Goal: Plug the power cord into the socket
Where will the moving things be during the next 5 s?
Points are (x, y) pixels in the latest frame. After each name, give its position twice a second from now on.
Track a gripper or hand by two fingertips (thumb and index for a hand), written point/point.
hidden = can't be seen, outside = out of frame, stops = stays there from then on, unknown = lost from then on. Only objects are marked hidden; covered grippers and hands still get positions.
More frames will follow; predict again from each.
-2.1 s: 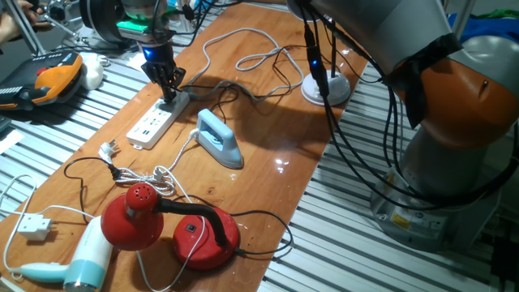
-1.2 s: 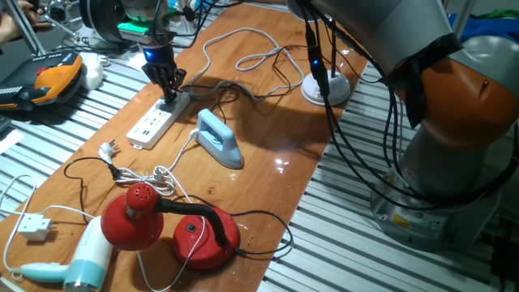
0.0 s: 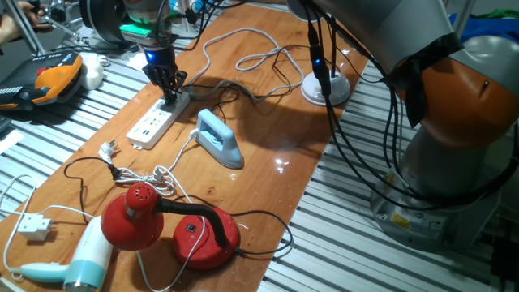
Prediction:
robot gripper: (166, 98)/(174, 101) (167, 98)/(174, 101) (167, 99)/(174, 101) (167, 99)/(174, 101) (167, 99)/(174, 102) (167, 100)/(174, 102) (166, 99)/(174, 102) (163, 97)/(176, 100) (162, 92)/(175, 96) (163, 84)/(171, 87) (163, 75)/(168, 77)
human hand: (37, 22)/(32, 12) (37, 22)/(32, 12) (37, 22)/(32, 12) (37, 22)/(32, 12) (37, 22)/(32, 13) (37, 23)/(32, 13) (37, 23)/(32, 13) (37, 22)/(32, 12) (36, 21)/(31, 11) (38, 16)/(32, 7) (41, 11)/(33, 4)

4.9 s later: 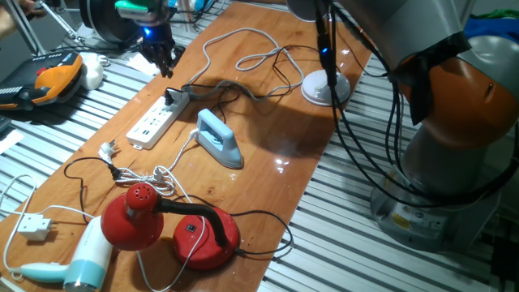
robot gripper: (164, 76)/(170, 78) (164, 71)/(167, 71) (167, 65)/(170, 65) (173, 62)/(176, 62) stops

